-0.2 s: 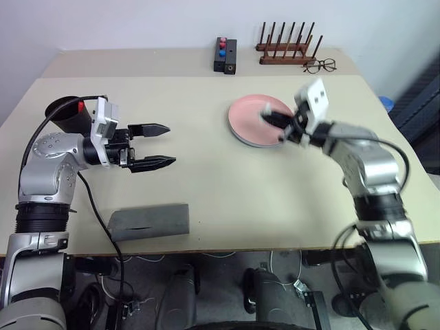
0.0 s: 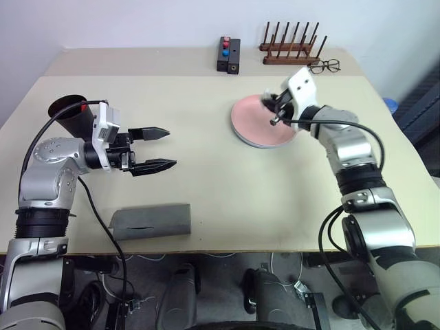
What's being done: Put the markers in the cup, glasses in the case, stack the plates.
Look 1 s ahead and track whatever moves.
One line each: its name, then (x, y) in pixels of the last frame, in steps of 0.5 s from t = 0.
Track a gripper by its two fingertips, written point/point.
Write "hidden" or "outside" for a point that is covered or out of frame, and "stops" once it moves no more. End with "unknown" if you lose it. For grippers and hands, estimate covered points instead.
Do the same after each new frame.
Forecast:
crumpled white tissue: (267, 98) (267, 124) (267, 124)
left gripper: (170, 133)/(177, 162) (165, 136)/(173, 166) (167, 160)/(175, 188)
right gripper: (263, 98)/(261, 100) (289, 61)/(267, 81) (305, 161)/(292, 190)

